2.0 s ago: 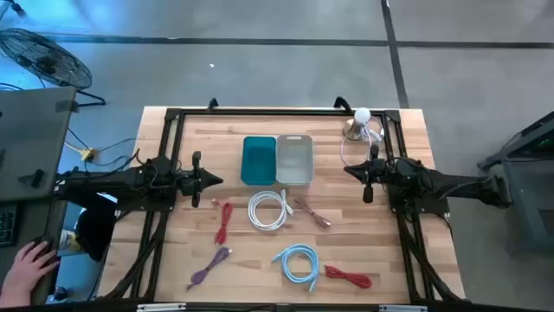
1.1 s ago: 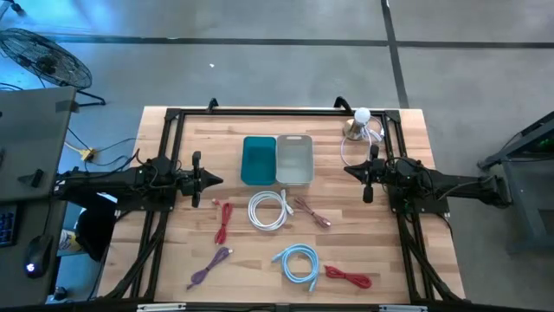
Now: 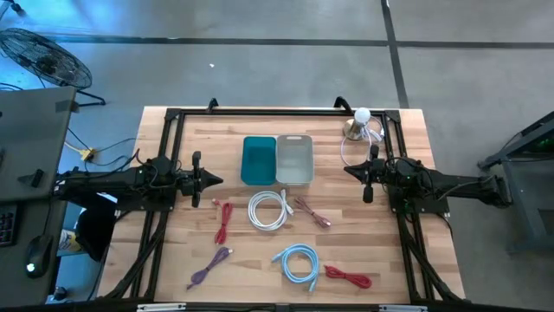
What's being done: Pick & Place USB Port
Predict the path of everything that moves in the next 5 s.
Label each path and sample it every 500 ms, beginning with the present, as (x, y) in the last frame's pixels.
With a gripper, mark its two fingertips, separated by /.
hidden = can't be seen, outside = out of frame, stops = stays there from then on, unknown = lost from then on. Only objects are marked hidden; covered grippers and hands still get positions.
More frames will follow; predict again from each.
robot's left gripper: (223, 183)/(223, 183) (223, 184)/(223, 184) (223, 181)/(223, 181) (223, 170)/(223, 170) (223, 180)/(223, 180) (225, 189)/(225, 189) (229, 192)/(228, 197) (231, 187)/(227, 198) (231, 186)/(228, 197) stops
robot's right gripper: (344, 169)/(344, 169) (345, 166)/(345, 166) (345, 164)/(345, 164) (342, 165)/(342, 164) (326, 174)/(327, 169) (322, 189)/(324, 181) (319, 204)/(322, 194) (312, 215)/(314, 205) (313, 214)/(316, 204) (314, 218)/(317, 208) (314, 221)/(317, 211)

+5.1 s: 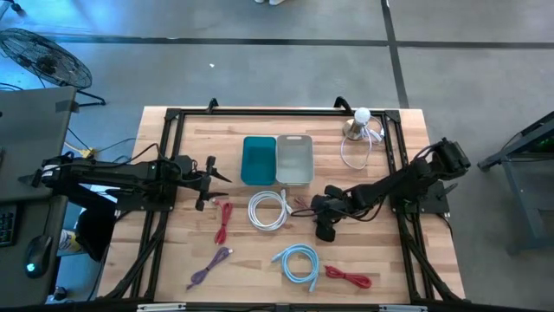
pink bundled USB cable: (313, 213) (312, 213) (306, 211) (282, 209) (270, 192) (264, 188) (264, 186) (265, 185) (263, 177) (252, 158) (249, 151)
robot's left gripper: (232, 183)/(229, 194) (232, 183)/(229, 194) (232, 182)/(229, 194) (233, 180)/(230, 193) (239, 178)/(236, 192) (259, 185)/(254, 198) (267, 180)/(264, 192) (266, 185)/(266, 186) (266, 183)/(266, 183) (254, 153)/(254, 154) (254, 153)/(254, 153)
robot's right gripper: (315, 222)/(317, 212) (313, 217)/(314, 212) (310, 211)/(310, 211) (293, 207)/(293, 206) (276, 193)/(276, 192) (268, 190)/(268, 189) (268, 191)/(268, 191) (268, 190)/(268, 188) (274, 186)/(277, 172) (277, 190)/(281, 175) (276, 193)/(280, 177)

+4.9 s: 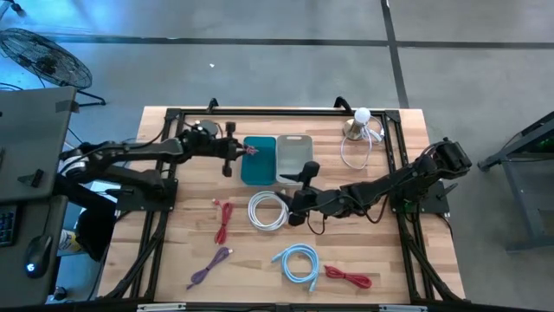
pink bundled USB cable: (248, 150) (250, 156) (250, 155) (250, 155) (249, 156) (250, 160) (257, 162) (260, 167) (263, 170) stops
robot's left gripper: (253, 150)/(253, 151) (255, 158)/(255, 159) (255, 152)/(254, 160) (256, 148)/(254, 156) (256, 150)/(254, 157) (257, 156)/(255, 163) (267, 159)/(264, 167) (263, 160)/(260, 168) (245, 165)/(242, 173) (223, 176)/(220, 185) (222, 194)/(218, 203)
robot's right gripper: (276, 192)/(280, 177) (276, 193)/(280, 177) (276, 193)/(280, 177) (276, 193)/(280, 178) (276, 194)/(280, 178) (276, 194)/(280, 178) (277, 194)/(280, 178) (277, 194)/(281, 178) (281, 199)/(283, 184) (282, 205)/(284, 190) (289, 211)/(290, 196)

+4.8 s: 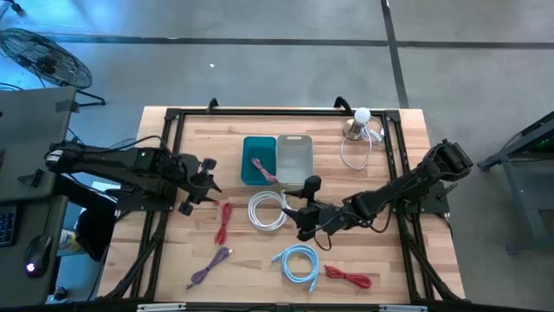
robot's left gripper: (221, 193)/(217, 201) (225, 192)/(222, 200) (231, 186)/(227, 195) (231, 184)/(228, 193) (237, 198)/(233, 206) (247, 210)/(241, 215) (250, 213)/(244, 217) (252, 215)/(246, 220) (255, 213)/(252, 216) (256, 208)/(256, 208) (250, 213)/(250, 213)
robot's right gripper: (283, 209)/(285, 194) (293, 220)/(294, 204) (291, 223)/(290, 207) (288, 225)/(286, 209) (287, 226)/(285, 211) (286, 227)/(284, 212) (286, 228)/(284, 212) (286, 228)/(284, 212) (286, 228)/(284, 212) (286, 230)/(284, 214) (286, 234)/(283, 218)

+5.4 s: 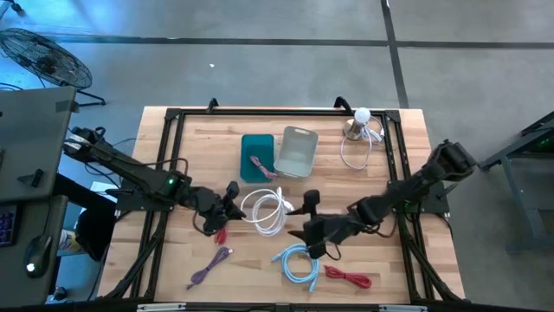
white coiled cable: (267, 211) (269, 217) (268, 223) (267, 225) (266, 225) (266, 223) (270, 211) (280, 185) (288, 161) (288, 150) (289, 159)
robot's left gripper: (246, 217)/(245, 217) (246, 222)/(246, 222) (244, 226)/(244, 226) (244, 227)/(244, 227) (243, 228)/(243, 228) (244, 227)/(243, 228) (249, 218)/(245, 224) (245, 211)/(241, 218) stops
robot's right gripper: (289, 231)/(287, 215) (288, 224)/(287, 208) (293, 227)/(291, 212) (288, 224)/(286, 209) (283, 227)/(279, 212) (277, 221)/(276, 218) (278, 215)/(277, 212) (291, 196)/(292, 193) (300, 164)/(301, 161) (300, 151)/(301, 148) (300, 157)/(301, 155)

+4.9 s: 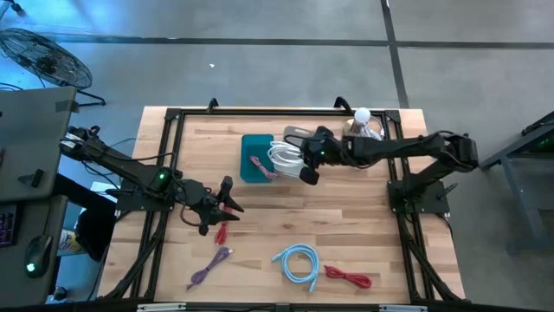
white coiled cable: (287, 158) (295, 165) (299, 170) (302, 174) (305, 178) stops
gray plastic container: (296, 152) (301, 155) (303, 158) (304, 161) stops
robot's left gripper: (244, 212)/(240, 218) (243, 212)/(239, 218) (243, 212)/(239, 218) (243, 212)/(239, 219) (243, 212)/(239, 219) (241, 210)/(237, 217) (227, 209)/(225, 217) (224, 215)/(224, 222) (221, 217)/(223, 224) (219, 220)/(222, 225) (228, 221)/(231, 226)
robot's right gripper: (299, 156)/(300, 153) (307, 167)/(308, 164) (314, 177)/(315, 175) (315, 178)/(316, 172) (313, 176)/(315, 161) (315, 204)/(316, 187) (316, 221)/(316, 204) (316, 220)/(315, 203) (318, 224)/(315, 206) (318, 225)/(315, 207) (320, 228)/(316, 211)

